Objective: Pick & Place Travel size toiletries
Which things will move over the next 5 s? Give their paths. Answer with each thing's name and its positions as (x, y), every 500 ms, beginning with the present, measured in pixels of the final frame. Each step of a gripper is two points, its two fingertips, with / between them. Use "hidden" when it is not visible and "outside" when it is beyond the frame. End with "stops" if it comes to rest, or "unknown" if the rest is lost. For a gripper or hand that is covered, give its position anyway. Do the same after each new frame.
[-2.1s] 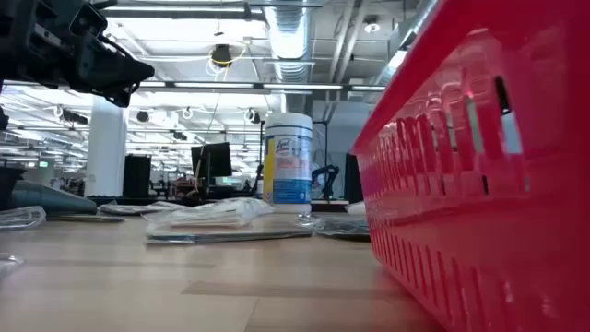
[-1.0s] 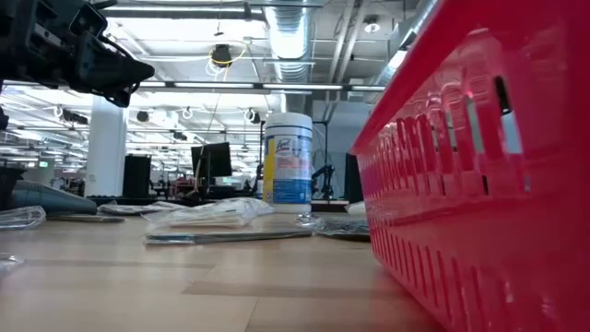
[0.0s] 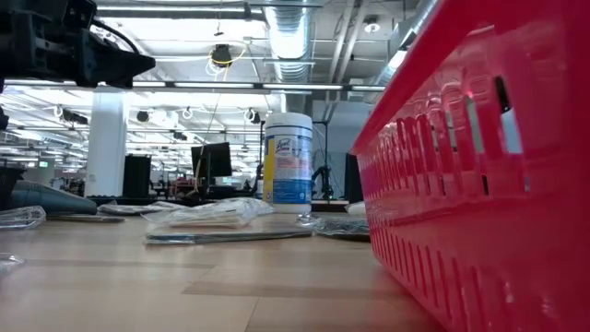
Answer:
robot's left gripper: (155, 64)/(155, 64) outside outside outside outside outside outside outside outside outside (275, 10)/(275, 10)
robot's right gripper: (456, 89)/(456, 89) (467, 45)/(467, 45) outside outside outside outside (398, 21)/(398, 21) (384, 76)/(384, 76) (388, 140)/(388, 140) (405, 173)/(405, 173) (405, 171)/(406, 172)

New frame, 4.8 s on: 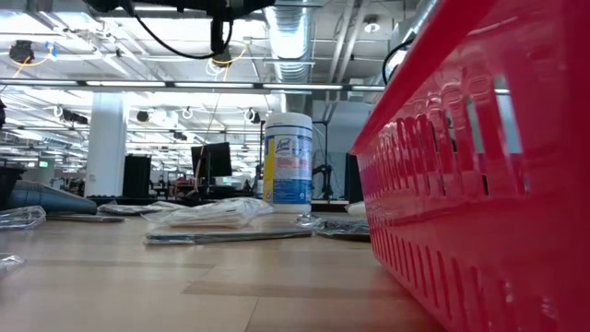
clear plastic bag of white toiletries: (367, 208) (367, 208) (367, 208) (367, 208) (367, 208) (367, 208) (367, 208) (365, 207) (368, 205) (360, 197) (342, 145)
robot's left gripper: outside (274, 13)/(274, 13) (273, 16)/(273, 16) stops
robot's right gripper: (406, 172)/(406, 173) (399, 172)/(403, 175) (397, 178)/(410, 185) (392, 191)/(414, 202) (383, 194)/(400, 202) (381, 196)/(399, 205) (385, 202)/(403, 210) (382, 222)/(400, 230) (385, 220)/(392, 223) (378, 192)/(378, 192) (339, 128)/(339, 128)

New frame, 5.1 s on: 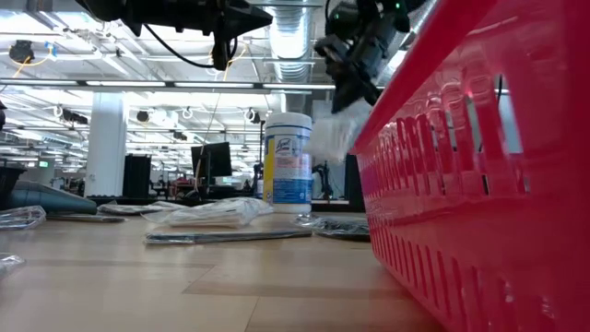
clear plastic bag of white toiletries: (338, 133) (313, 100) (304, 90) (303, 88) (302, 85) (300, 79) (282, 54) (289, 56) (287, 72) (271, 67) (266, 64)
robot's left gripper: (273, 18)/(273, 18) (271, 14)/(271, 13) (271, 12)/(271, 12) (270, 12)/(270, 12) (270, 15)/(270, 14) (264, 45)/(264, 44) (263, 59)/(264, 43) (264, 60)/(264, 39) (267, 39)/(262, 13) (267, 38)/(262, 11) (272, 52)/(268, 27)
robot's right gripper: (332, 116)/(332, 116) (317, 83)/(317, 83) (312, 73)/(312, 73) (310, 70)/(310, 70) (310, 68)/(310, 68) (307, 59)/(307, 59) (295, 36)/(295, 36) (303, 41)/(303, 41) (296, 52)/(296, 52) (282, 49)/(282, 49) (274, 41)/(274, 41)

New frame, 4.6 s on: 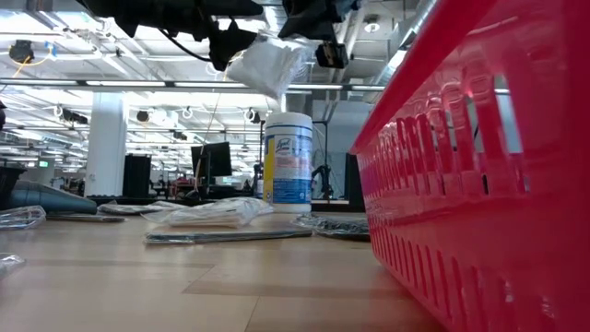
clear plastic bag of white toiletries: (268, 66) (265, 64) (262, 61) hidden hidden hidden hidden hidden hidden (295, 15) (295, 14)
robot's left gripper: (267, 38)/(263, 11) (272, 50)/(269, 27) (270, 40)/(270, 36) (269, 37)/(269, 37) outside outside outside outside outside (298, 4)/(298, 4) outside
robot's right gripper: (280, 47)/(280, 47) (275, 41)/(275, 41) (275, 40)/(275, 41) (280, 4)/(283, 17) outside outside outside outside outside outside outside/(319, 20)

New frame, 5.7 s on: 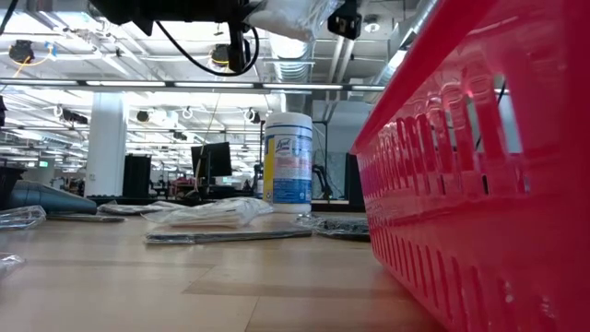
clear plastic bag of white toiletries: (295, 13) (294, 18) (329, 26) hidden hidden hidden hidden hidden hidden hidden hidden
robot's left gripper: outside outside (292, 7)/outside outside outside outside outside outside outside stops
robot's right gripper: outside/(309, 21) (308, 14)/(308, 15) (336, 11)/(336, 11) outside outside outside outside outside outside outside outside

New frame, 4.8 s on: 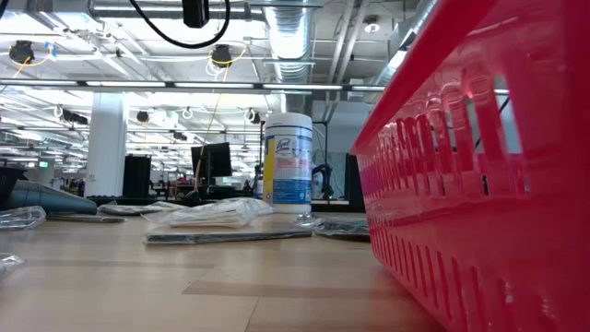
robot's left gripper: outside outside outside outside outside outside outside outside outside (292, 18)/outside (295, 52)/(301, 29)
robot's right gripper: outside outside outside outside outside outside outside (556, 10)/(556, 10) (521, 91)/(521, 91) (463, 114)/(463, 114) (429, 118)/(429, 118)

